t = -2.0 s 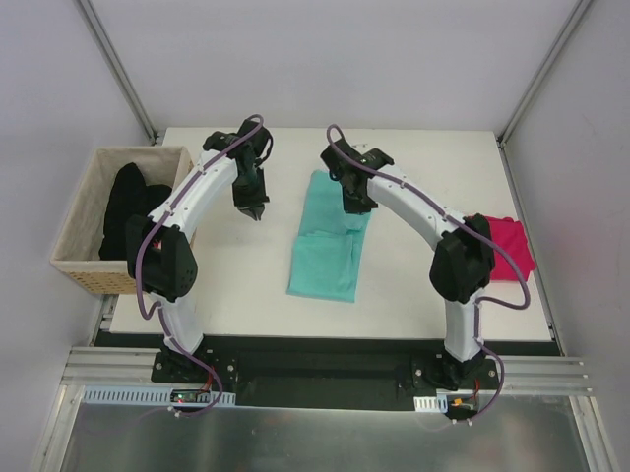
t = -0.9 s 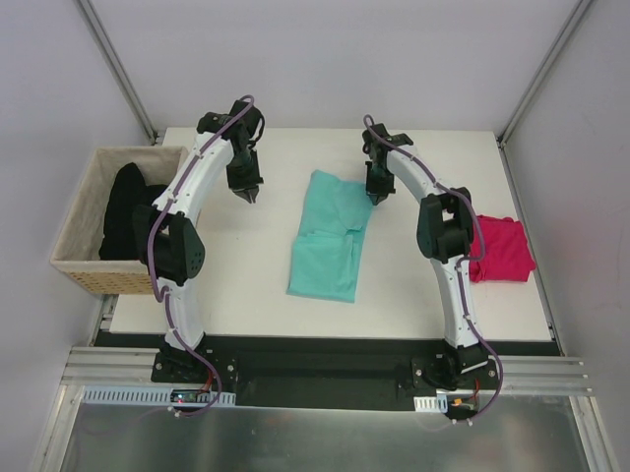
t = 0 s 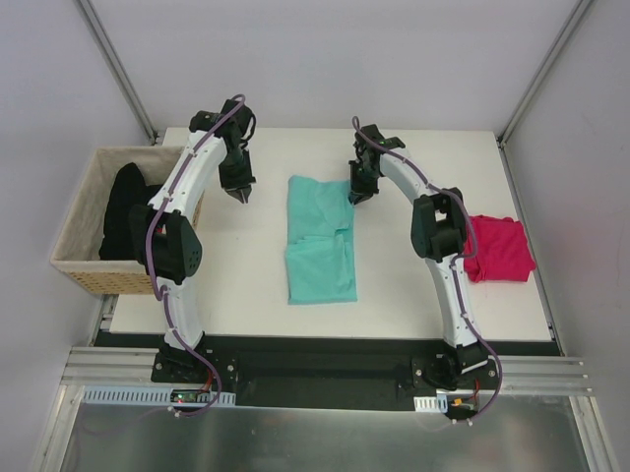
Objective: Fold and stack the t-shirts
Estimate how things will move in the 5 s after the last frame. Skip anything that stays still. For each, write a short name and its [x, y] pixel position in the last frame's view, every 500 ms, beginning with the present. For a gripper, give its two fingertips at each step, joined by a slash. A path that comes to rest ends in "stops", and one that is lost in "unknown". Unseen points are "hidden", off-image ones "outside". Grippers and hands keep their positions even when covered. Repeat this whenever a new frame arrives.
robot's left gripper: [244, 201]/[246, 200] [250, 219]/[253, 218] [266, 255]/[269, 255] [269, 288]/[272, 287] [282, 290]/[285, 290] [287, 302]/[289, 302] [287, 302]/[290, 302] [286, 307]/[289, 307] [291, 305]/[294, 305] stops
robot's right gripper: [351, 202]/[355, 203] [377, 188]/[388, 188] [374, 242]/[384, 241] [371, 273]/[382, 272] [360, 283]/[371, 281] [354, 290]/[364, 288] stops

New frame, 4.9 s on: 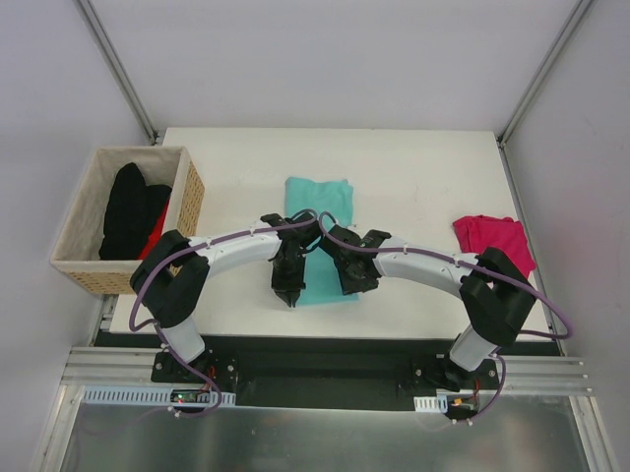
robot's right gripper: [350, 293]/[361, 290] [349, 294]/[361, 291] [349, 294]/[361, 291] [349, 294]/[360, 291] [347, 293]/[359, 290] [347, 293]/[359, 290] [348, 292]/[360, 290] [348, 293]/[360, 290] [347, 296]/[358, 294] [349, 298]/[351, 297] [352, 296]/[352, 296]

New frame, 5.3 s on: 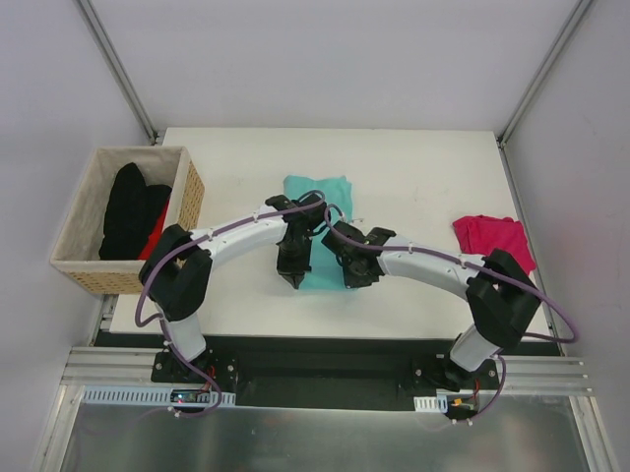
teal t-shirt: [320, 234] [320, 232] [320, 234] [321, 240] [322, 237] [323, 234] [323, 231] [322, 225] [322, 220] [323, 217] [324, 214]
robot's left gripper: [296, 286]/[297, 286] [293, 279]/[294, 279] [289, 278]/[290, 278] [287, 284]/[287, 284] [291, 274]/[292, 274] [294, 255]/[295, 255] [288, 241]/[289, 241] [294, 217]/[295, 217] [289, 205]/[290, 205] [291, 194]/[292, 194] [285, 198]/[287, 198]
robot's right gripper: [356, 285]/[356, 285] [358, 274]/[358, 274] [356, 275]/[356, 275] [357, 281]/[357, 281] [359, 277]/[359, 277] [361, 258]/[361, 258] [360, 240]/[360, 240] [358, 214]/[358, 214] [351, 199]/[351, 199] [352, 183]/[352, 183] [351, 188]/[362, 185]

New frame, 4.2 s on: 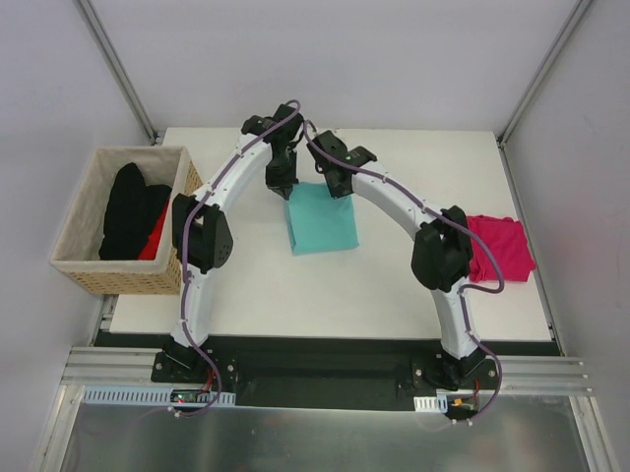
robot's left gripper: [286, 197]/[286, 197] [293, 200]/[294, 200] [281, 195]/[283, 195] [285, 198]/[286, 197] [292, 183]/[294, 183] [295, 190]/[297, 190] [295, 194]/[297, 193] [299, 195]/[301, 195] [299, 195]/[301, 195] [299, 195]/[300, 194] [294, 186]/[295, 185]
robot's right gripper: [348, 191]/[348, 191] [351, 189]/[355, 188] [355, 179]/[367, 176] [372, 187]/[383, 185] [370, 174]/[382, 174] [355, 190]/[366, 190] [349, 183]/[361, 184] [349, 182]/[360, 184] [348, 180]/[354, 182] stops

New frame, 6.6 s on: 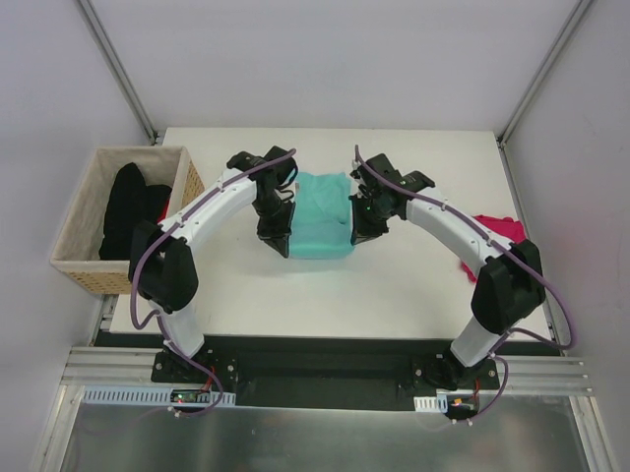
robot's left gripper: [287, 255]/[288, 255] [287, 267]/[288, 267] [274, 290]/[274, 290] [255, 302]/[270, 304] [271, 260]/[272, 260] [264, 235]/[264, 235] [259, 227]/[260, 227] [267, 221]/[267, 221] [272, 219]/[272, 219] [274, 225]/[278, 225] [279, 243]/[284, 243]
robot's right gripper: [352, 243]/[352, 243] [356, 264]/[356, 264] [362, 274]/[364, 274] [357, 264]/[359, 264] [333, 239]/[333, 239] [318, 244]/[318, 244] [320, 240]/[320, 240] [334, 222]/[334, 222] [352, 201]/[352, 201] [350, 185]/[363, 190] [343, 208]/[358, 211]

